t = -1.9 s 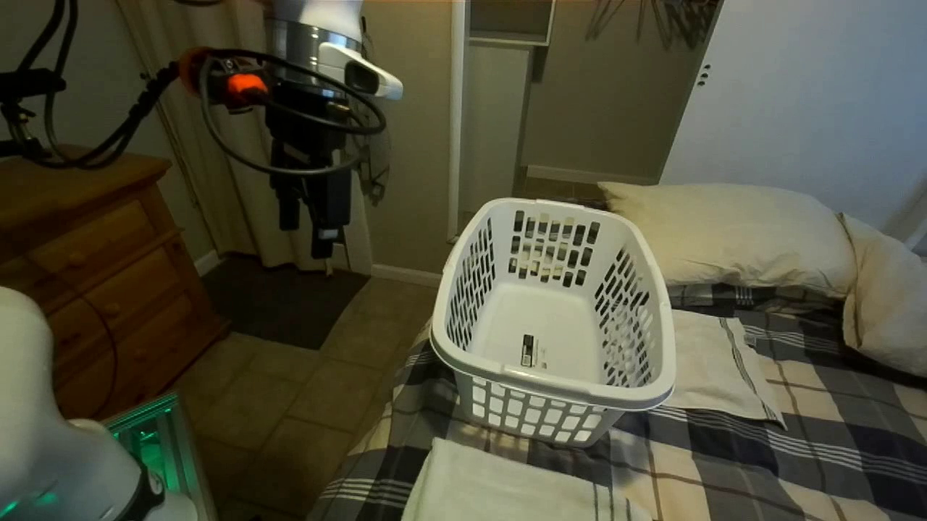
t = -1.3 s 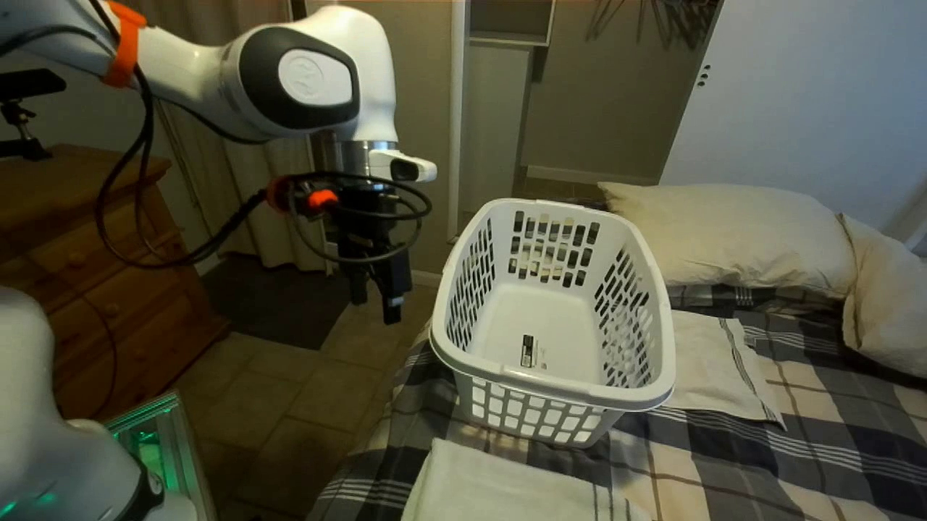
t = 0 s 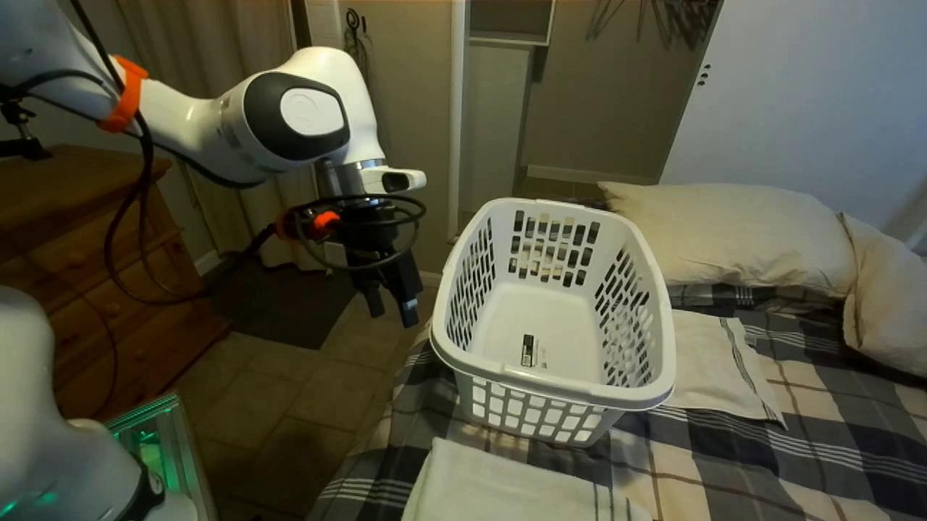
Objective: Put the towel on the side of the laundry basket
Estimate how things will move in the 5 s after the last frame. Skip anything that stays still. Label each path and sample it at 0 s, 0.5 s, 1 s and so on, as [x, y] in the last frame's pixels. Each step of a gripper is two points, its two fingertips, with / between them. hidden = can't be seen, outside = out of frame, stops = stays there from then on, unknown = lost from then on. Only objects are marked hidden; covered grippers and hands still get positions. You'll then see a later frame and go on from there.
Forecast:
gripper: [413, 324]/[383, 315] [417, 351]/[393, 335] [408, 398]/[390, 375] [419, 415]/[408, 391] [421, 417]/[411, 394] [411, 421]/[402, 403] [412, 444]/[402, 429] [435, 453]/[424, 442] [449, 445]/[435, 437] [451, 451]/[439, 445] [437, 466]/[433, 464]

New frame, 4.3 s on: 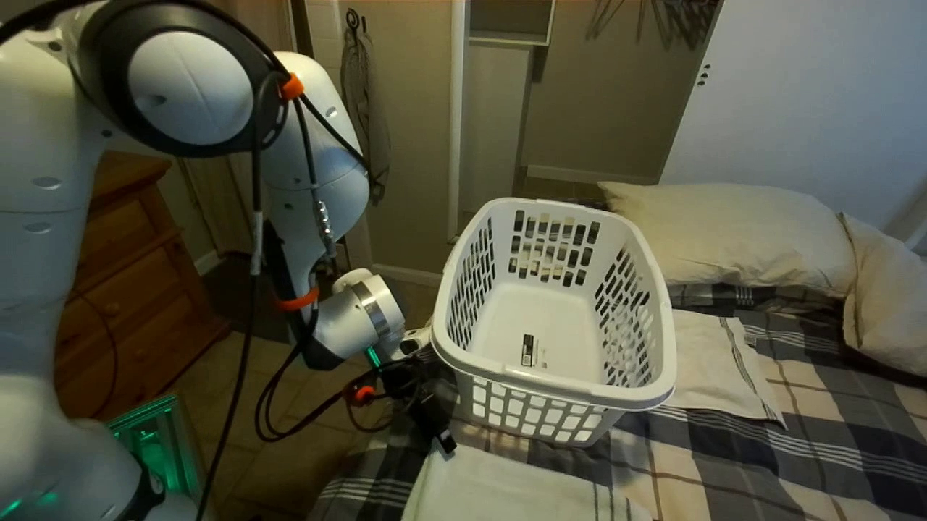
white towel with grey stripes: [516, 495] [512, 496] [508, 496] [499, 496] [481, 496] [454, 492] [446, 483] [446, 483] [434, 462] [426, 444] [430, 449]
gripper: [451, 447]/[437, 440] [443, 461]/[436, 458] [429, 472]/[428, 471] [411, 481]/[410, 480] [403, 481]/[403, 479] [381, 475]/[382, 474] [398, 446]/[399, 445] [397, 446]/[399, 445] [402, 427]/[406, 426] [404, 390]/[409, 387] [404, 391]/[409, 388]

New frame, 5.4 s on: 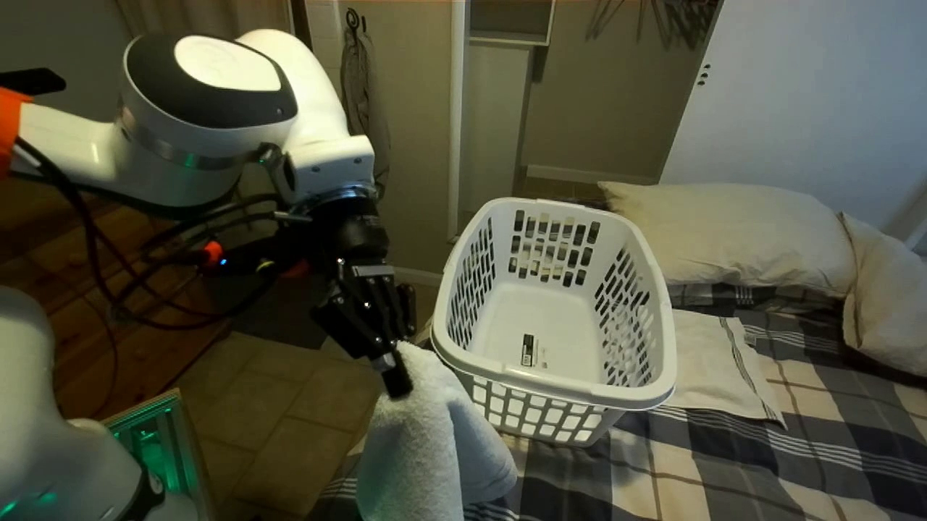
white towel with grey stripes: [430, 446] [472, 432] [499, 403] [509, 395] [516, 392] [524, 384] [537, 377] [557, 371] [559, 365] [567, 358] [568, 360]
gripper: [407, 389]/[413, 385] [453, 371]/[459, 365] [486, 328]/[491, 322] [507, 308]/[511, 303] [507, 310]/[511, 305] [518, 289]/[522, 284] [553, 288]/[558, 283] [572, 261]/[576, 256] [578, 240]/[582, 235] [591, 221]/[595, 216] [582, 238]/[586, 233]

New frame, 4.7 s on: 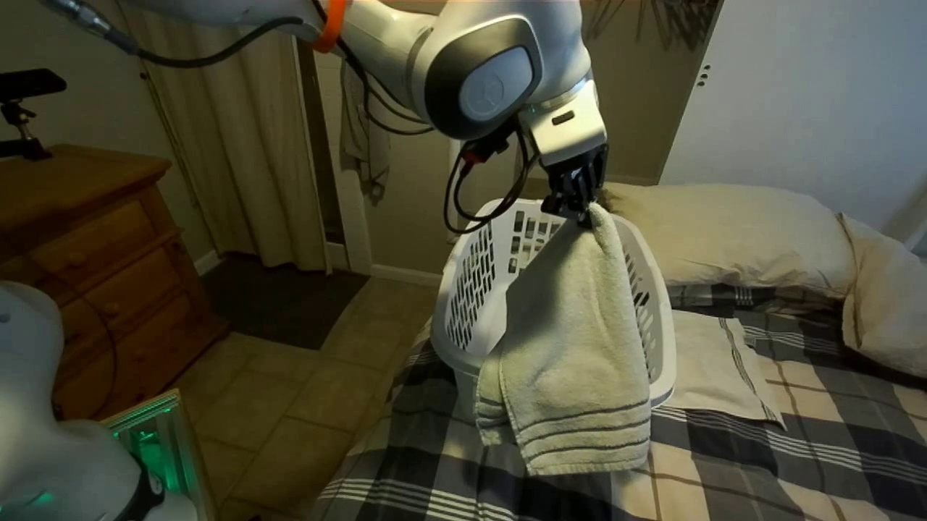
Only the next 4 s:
white towel with grey stripes: [571, 356] [566, 362] [566, 366] [559, 410] stops
gripper: [588, 225]/[592, 220] [583, 246]/[586, 241] [586, 253]/[589, 248] [574, 268]/[591, 246] [557, 270]/[582, 232] [527, 263]/[537, 226] [519, 250]/[512, 221] [489, 221]/[483, 198] unknown

